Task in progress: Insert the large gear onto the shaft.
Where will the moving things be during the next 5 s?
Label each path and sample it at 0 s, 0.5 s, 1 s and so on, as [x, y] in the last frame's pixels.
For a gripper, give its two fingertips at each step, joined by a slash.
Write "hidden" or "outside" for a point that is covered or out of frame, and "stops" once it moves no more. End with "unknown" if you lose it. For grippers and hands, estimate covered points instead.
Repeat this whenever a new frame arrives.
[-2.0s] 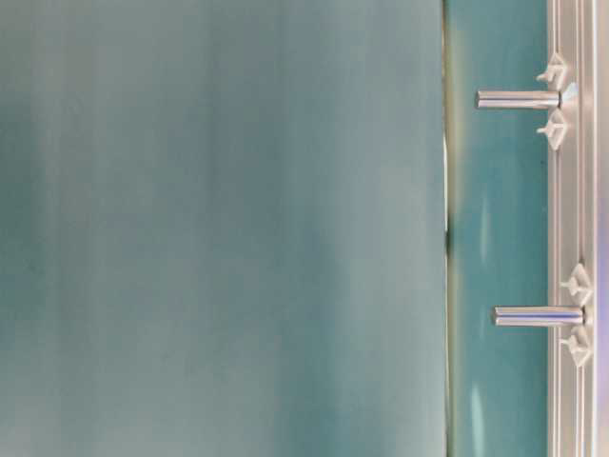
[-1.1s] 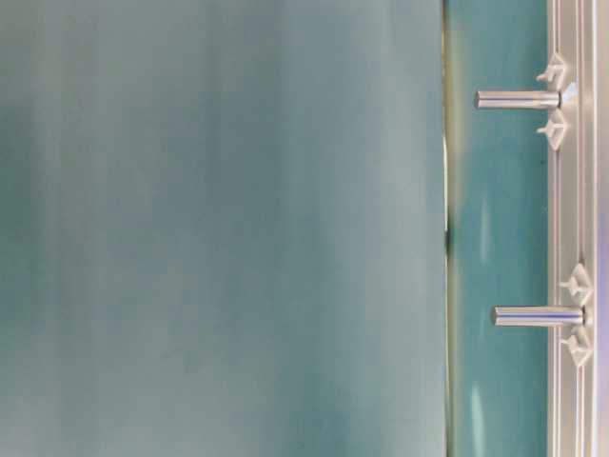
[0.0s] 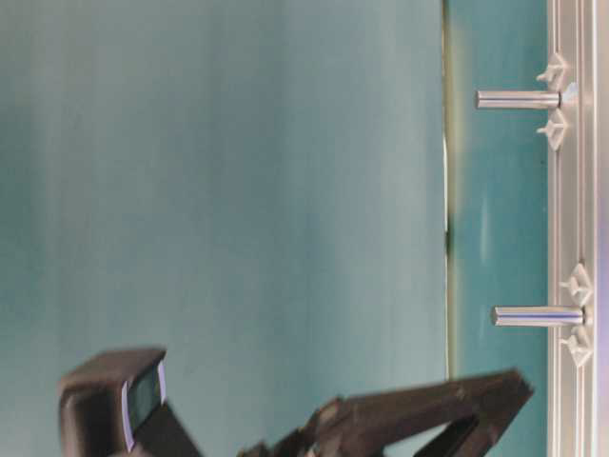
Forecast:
robot's left gripper: [484, 386]/[485, 388] [573, 349]/[576, 350] outside outside outside outside outside outside outside outside outside

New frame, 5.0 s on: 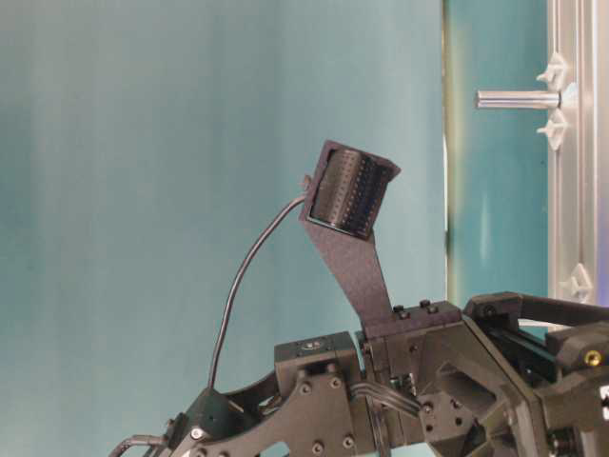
large blue gear: hidden hidden hidden hidden hidden [601, 341] [483, 250] [369, 184] [367, 128] [422, 102] [481, 97]
robot's left gripper: outside outside outside outside outside [550, 312]/outside [406, 220]/[439, 236] [290, 160]/[300, 164] [290, 116]/[307, 115] [352, 83]/[379, 76] [426, 85]/[464, 78]

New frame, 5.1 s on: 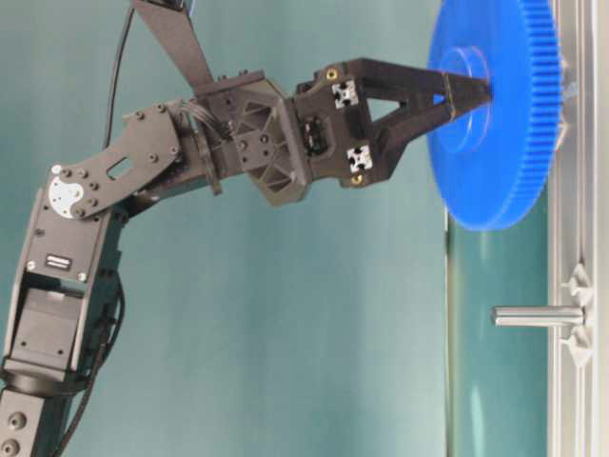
large blue gear: [493, 97] [481, 96] [478, 82] [480, 93] [479, 102] [479, 98] [479, 98] [479, 98] [472, 95] [466, 92] [480, 97]
robot's left gripper: [427, 81]/[466, 73] [420, 85]/[457, 78] [419, 66]/[456, 56] [430, 89]/[467, 82] [427, 103]/[464, 99] [426, 94]/[462, 88] [424, 93]/[460, 86] [422, 92]/[460, 84] [415, 84]/[451, 76] [421, 83]/[458, 76] [421, 90]/[459, 83]

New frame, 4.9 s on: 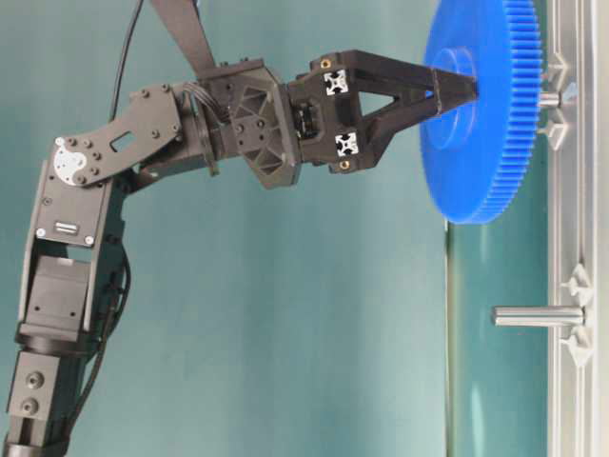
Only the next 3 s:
large blue gear: [481, 97] [478, 98] [519, 98] [543, 98] stops
robot's left gripper: [423, 86]/[461, 78] [420, 94]/[457, 86] [417, 99]/[457, 92] [408, 94]/[447, 86] [330, 85]/[351, 63] [240, 88]/[239, 59] [209, 137]/[196, 109]

